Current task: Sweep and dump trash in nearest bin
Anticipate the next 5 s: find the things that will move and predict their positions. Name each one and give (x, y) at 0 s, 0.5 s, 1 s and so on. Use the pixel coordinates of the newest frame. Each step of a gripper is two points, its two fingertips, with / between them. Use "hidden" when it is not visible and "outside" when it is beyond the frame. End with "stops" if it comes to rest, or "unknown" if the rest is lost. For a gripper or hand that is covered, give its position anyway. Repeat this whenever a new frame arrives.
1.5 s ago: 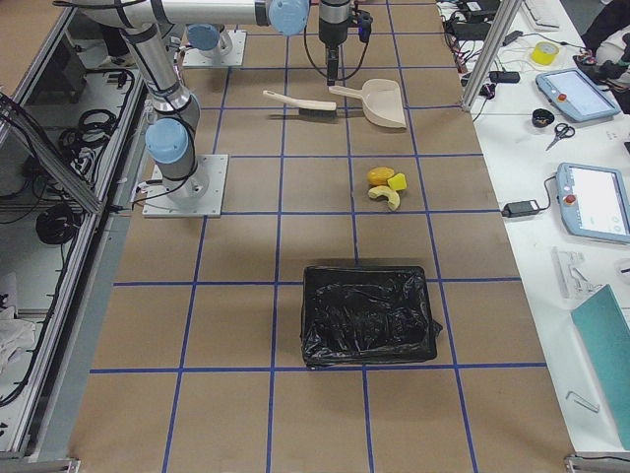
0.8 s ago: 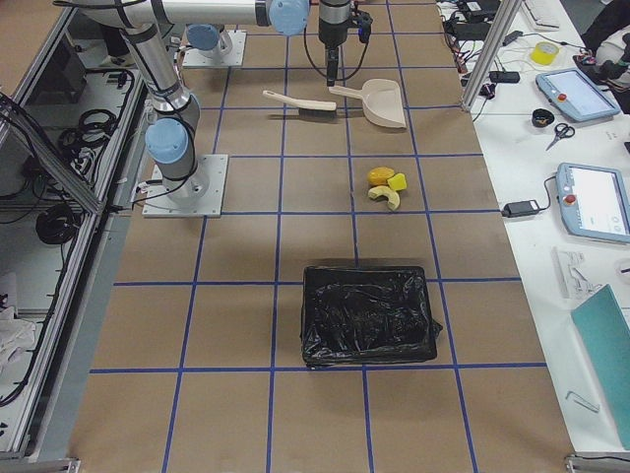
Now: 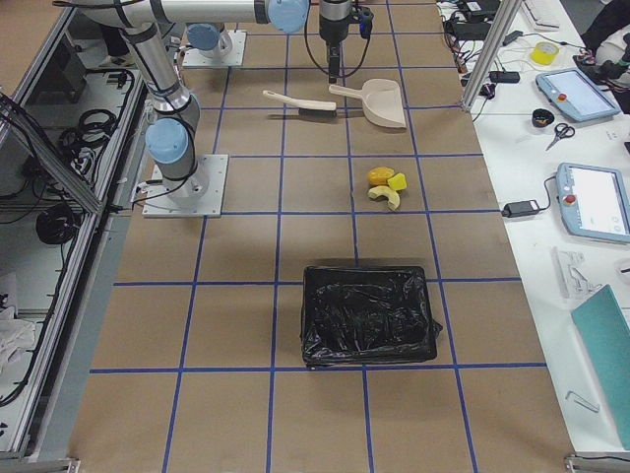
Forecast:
robot's left gripper: outside outside outside (314, 3)/(313, 16) (298, 27)/(295, 40) (285, 57)/(282, 71) (275, 76)/(272, 89) (271, 87)/(268, 101) (275, 92)/(272, 105) (274, 96)/(271, 106) (273, 100)/(273, 104)
robot's right gripper: (331, 62)/(332, 83) (334, 63)/(335, 83) (337, 64)/(339, 85) (347, 65)/(350, 86) (364, 58)/(368, 77) (363, 62)/(367, 80) (352, 74)/(356, 89) (344, 85)/(348, 99) (342, 87)/(345, 101) stops

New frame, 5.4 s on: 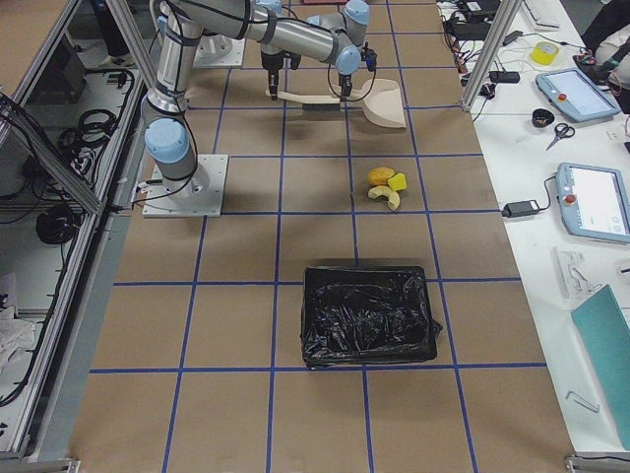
beige hand brush: (308, 101) (308, 96) (308, 92) (305, 85) hidden hidden hidden hidden hidden (400, 123) (395, 129)
beige dustpan: (378, 102) (378, 101) (378, 100) (381, 98) (389, 105) (398, 113) (402, 130) (396, 155) (390, 181) (385, 207) (383, 216)
robot's left gripper: (276, 97)/(276, 101) (281, 89)/(281, 94) (277, 85)/(277, 90) (274, 78)/(274, 83) (282, 69)/(283, 74) (306, 51)/(307, 56) (329, 46)/(331, 51) (352, 56)/(354, 60) (363, 84)/(365, 88) (366, 112)/(367, 116) (362, 130)/(362, 134)
robot's right gripper: (341, 91)/(342, 102) (341, 91)/(342, 101) (341, 93)/(342, 99) (344, 90)/(344, 96) (352, 84)/(352, 90) (359, 100)/(361, 107) (360, 132)/(366, 139) (356, 171)/(364, 178) (356, 209)/(367, 214) (366, 232)/(377, 235) (369, 242)/(381, 244)

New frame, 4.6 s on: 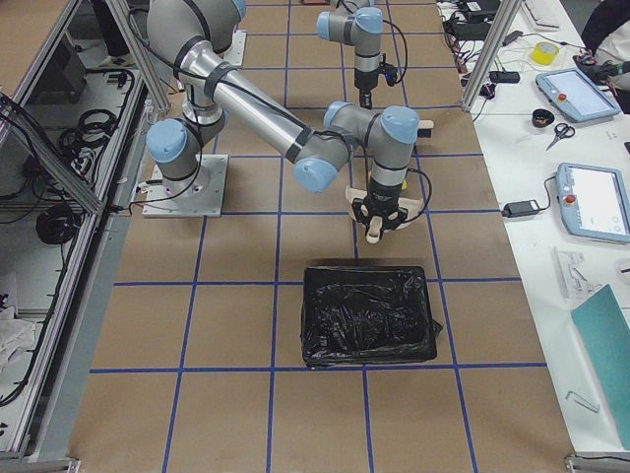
beige hand brush: (400, 123) (394, 129) (389, 136) hidden hidden hidden hidden hidden hidden (362, 182) hidden
beige dustpan: (384, 210) (383, 217) (381, 224) (381, 226) (382, 224) (381, 219) stops
robot's left gripper: (366, 115)/(367, 119) (361, 131)/(362, 135) (355, 135)/(356, 140) (351, 140)/(352, 144) (347, 143)/(348, 147) (344, 146)/(346, 150) (344, 156)/(346, 160) (347, 167)/(349, 170) (342, 180)/(344, 183) (337, 175)/(339, 178) (340, 151)/(341, 155)
robot's right gripper: (367, 234)/(378, 237) (370, 243)/(382, 245) (369, 250)/(381, 253) (368, 253)/(380, 256) (369, 252)/(380, 255) (371, 248)/(382, 250) stops

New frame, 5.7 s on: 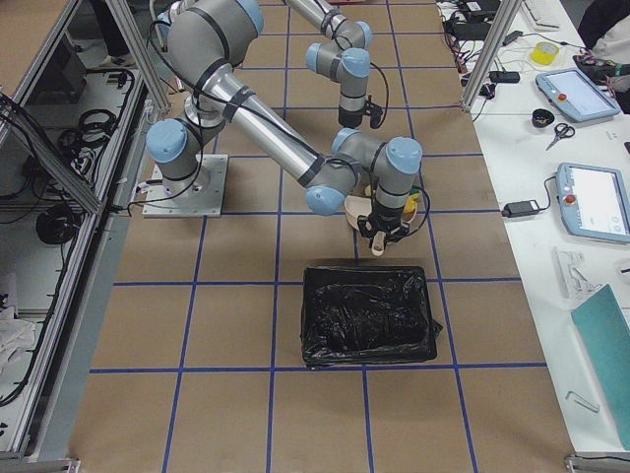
beige hand brush: hidden hidden hidden (398, 164) (392, 173) (375, 180) (377, 163) (386, 136) (387, 112) (367, 97) (346, 85)
beige dustpan: (380, 216) (380, 216) (380, 216) (380, 216) (380, 216) (380, 216) (382, 211) (385, 204) (390, 196) (399, 183) (406, 175)
orange oval bread roll: (404, 205) (404, 205) (404, 205) (404, 205) (401, 208) hidden hidden hidden (407, 197) (414, 185) (418, 177)
yellow and green sponge: (409, 195) (409, 195) (409, 195) (409, 195) (408, 197) (402, 209) (404, 206) (408, 198) (414, 187) (422, 171) (427, 160)
robot's left gripper: (349, 150)/(349, 155) (353, 155)/(352, 160) (358, 156)/(358, 161) (360, 161)/(359, 166) (352, 171)/(351, 176) (339, 180)/(339, 185) (334, 176)/(333, 180) (336, 153)/(336, 157) (356, 99)/(357, 103) (336, 75)/(336, 79) (312, 79)/(312, 83)
robot's right gripper: (371, 247)/(382, 249) (371, 247)/(382, 249) (370, 246)/(381, 248) (370, 246)/(381, 248) (370, 246)/(381, 248) (369, 246)/(381, 248) (370, 245)/(381, 248) (370, 242)/(381, 245) (375, 231)/(387, 233) (376, 217)/(387, 221) (379, 212)/(391, 215)

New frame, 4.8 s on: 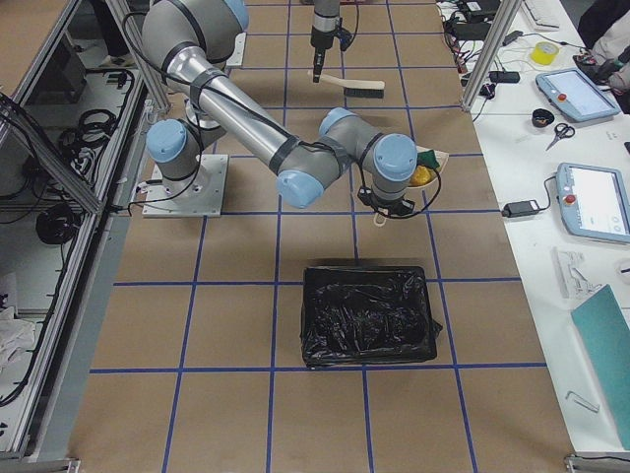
beige hand brush: (352, 86) (335, 87) (324, 91) (314, 94) stops
beige dustpan: (406, 174) (397, 193) (378, 232) (359, 266) (354, 287) (351, 307) (354, 320) (353, 327) (351, 334) (354, 334) (383, 292)
orange oval bread roll: (418, 176) (417, 177) hidden hidden hidden hidden (390, 310) (386, 309) (381, 308) stops
yellow and green sponge: (427, 160) (426, 161) hidden hidden hidden hidden hidden hidden hidden (370, 324) (369, 325)
robot's left gripper: (319, 78)/(318, 82) (298, 80)/(297, 84) (289, 81)/(288, 85) (283, 85)/(282, 89) (280, 87)/(280, 91) (279, 88)/(278, 92) (288, 79)/(286, 90) (314, 50)/(313, 62) (342, 1)/(345, 14) outside/(345, 0) outside
robot's right gripper: (377, 210)/(389, 214) (374, 225)/(387, 228) (361, 269)/(375, 272) (348, 312)/(363, 313) (338, 340)/(354, 342) (338, 360)/(354, 362) (340, 371)/(357, 374) (331, 374)/(348, 379) (326, 376)/(342, 382) (322, 366)/(339, 374) (329, 340)/(346, 346)

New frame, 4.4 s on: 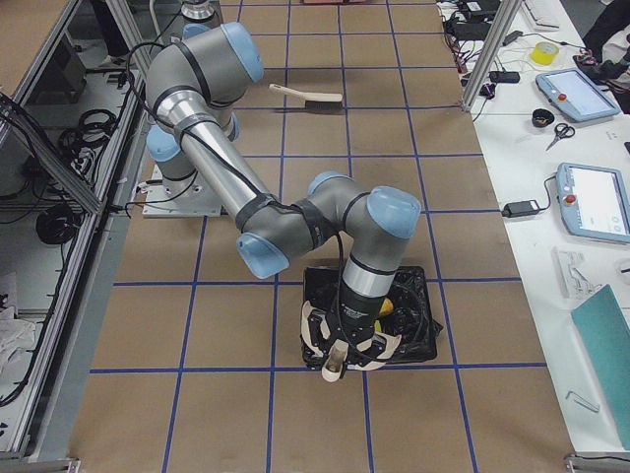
beige dustpan: (349, 340) (378, 298) (407, 256) (426, 212) (434, 165) (443, 119) (421, 105) (405, 99) (392, 96) (381, 94) (380, 96)
robot's left gripper: outside/(345, 2) outside outside outside outside stops
robot's right gripper: (322, 369)/(339, 376) (326, 345)/(343, 351) (356, 292)/(371, 298) (395, 214)/(408, 220) (409, 157)/(418, 162) (398, 121)/(404, 127) (377, 97)/(380, 103) (356, 79)/(356, 85) (343, 81)/(343, 87) stops

